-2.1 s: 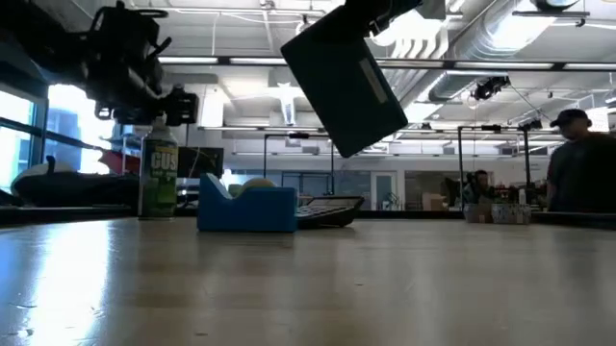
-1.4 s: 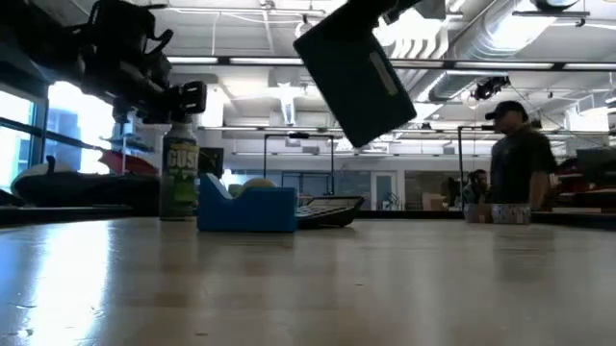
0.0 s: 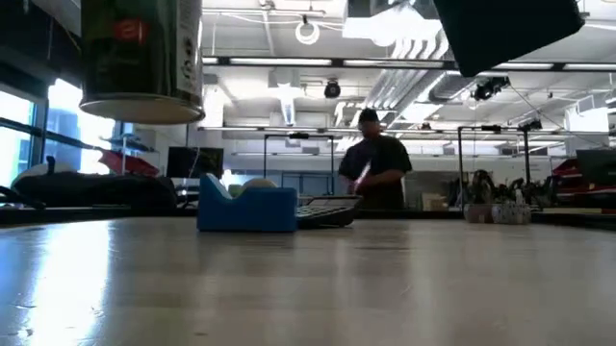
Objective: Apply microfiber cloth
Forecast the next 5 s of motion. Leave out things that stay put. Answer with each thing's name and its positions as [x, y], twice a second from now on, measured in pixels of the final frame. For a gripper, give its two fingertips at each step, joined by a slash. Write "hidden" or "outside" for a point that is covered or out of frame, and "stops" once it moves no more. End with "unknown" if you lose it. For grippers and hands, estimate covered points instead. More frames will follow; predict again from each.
green aerosol duster can: [142, 10] [246, 53] [248, 74] [249, 95] [247, 108] [240, 108] [233, 108] [244, 107] [253, 106] stops
teal tablet with white label: [499, 3] [476, 10] [468, 18] [459, 27] [454, 33] [454, 36] [454, 40] stops

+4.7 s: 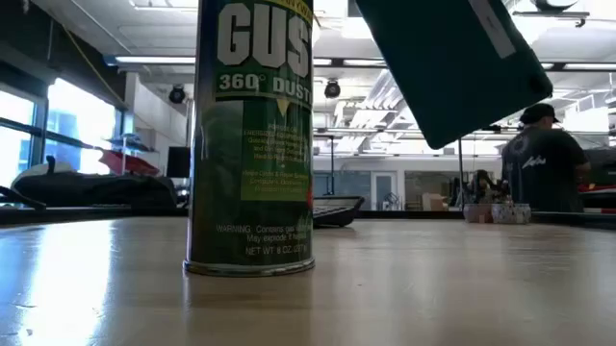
teal tablet with white label: [452, 44] [453, 44] [453, 44] [455, 45] [456, 46] [457, 47] [458, 48] [460, 49] [459, 50] [437, 51] [393, 62]

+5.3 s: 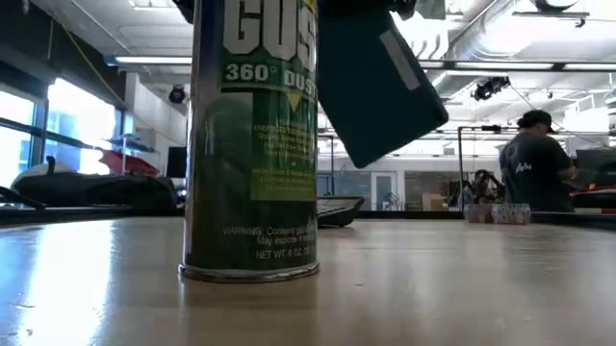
green aerosol duster can: [253, 104] [255, 104] [255, 104] [254, 103] [253, 103] [253, 104] [221, 79] [168, 37] [144, 28] [162, 68] [180, 103]
teal tablet with white label: [372, 79] [372, 78] [372, 78] [369, 76] [364, 69] [369, 67] [386, 58] [409, 42] [419, 40] [409, 57] [400, 72]
right gripper: [332, 12]/[344, 7] [332, 11]/[344, 6] [332, 11]/[344, 6] [330, 9]/[342, 4] [328, 4]/[339, 0] outside outside outside outside outside [365, 6]/[376, 2]

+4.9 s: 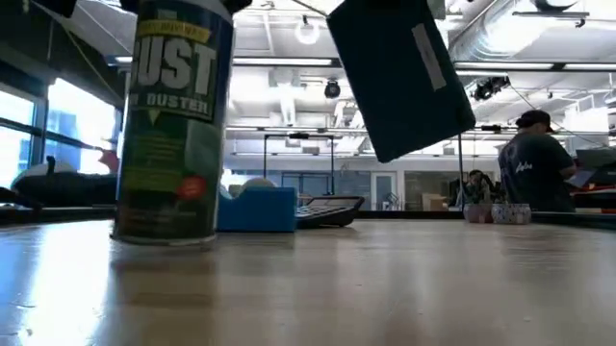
green aerosol duster can: [176, 101] [195, 111] [214, 121] [213, 121] [211, 119] [221, 116] [232, 113] [239, 110] [233, 104] [225, 102] [225, 102]
teal tablet with white label: [401, 71] [397, 76] [392, 82] [390, 84] [396, 85] [433, 85] [469, 84] [486, 86] [492, 88] stops
left gripper: [141, 4]/[237, 4] [162, 9]/[246, 7] [183, 13]/[254, 11] [180, 11]/[247, 7] [173, 8]/[239, 3] outside outside outside outside outside outside
right gripper: [366, 5]/[377, 1] [361, 12]/[373, 7] [357, 19]/[369, 13] [356, 22]/[367, 16] [361, 23]/[373, 17] [391, 20]/[403, 15] [420, 18]/[433, 12] [434, 19]/[446, 13] [436, 21]/[448, 15] [435, 23]/[447, 17] [433, 25]/[445, 20]

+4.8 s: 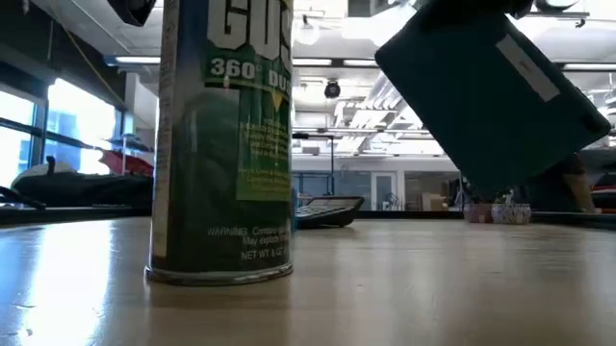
green aerosol duster can: [225, 102] [225, 102] [231, 104] [236, 107] [237, 108] [237, 106] [238, 103] [237, 100] [226, 97] [178, 88] [106, 71]
teal tablet with white label: [493, 91] [493, 91] [493, 91] [493, 91] [428, 75] [362, 60] [321, 51] [286, 50] [282, 49] [289, 51] [295, 56]
right gripper: [433, 25]/[446, 19] [432, 26]/[445, 20] [432, 26]/[445, 20] [432, 26]/[445, 20] [379, 13]/[391, 9] [340, 4]/[351, 0] outside outside outside outside outside

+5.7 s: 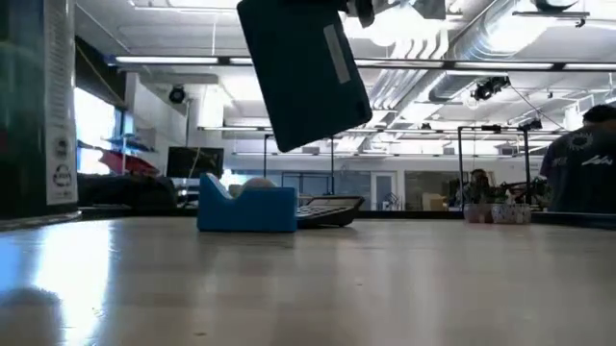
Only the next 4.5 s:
green aerosol duster can: [5, 48] [14, 62] [121, 101] [142, 100] [167, 101] [179, 109] [177, 113] stops
teal tablet with white label: [304, 62] [299, 82] [294, 70] [292, 67] [292, 67] [291, 65] [290, 65] [290, 64] [289, 64] [284, 60]
left gripper: outside outside [83, 2]/[197, 12] [102, 5]/[209, 7] [123, 12]/[218, 14] [133, 14]/[224, 13] [130, 12]/[221, 13] [127, 12]/[220, 13] [126, 19]/[220, 16] [126, 19]/[220, 16]
right gripper: [279, 3]/[292, 0] [272, 18]/[285, 12] [270, 12]/[283, 6] [269, 10]/[282, 4] [269, 10]/[282, 4] [269, 8]/[281, 3] stops

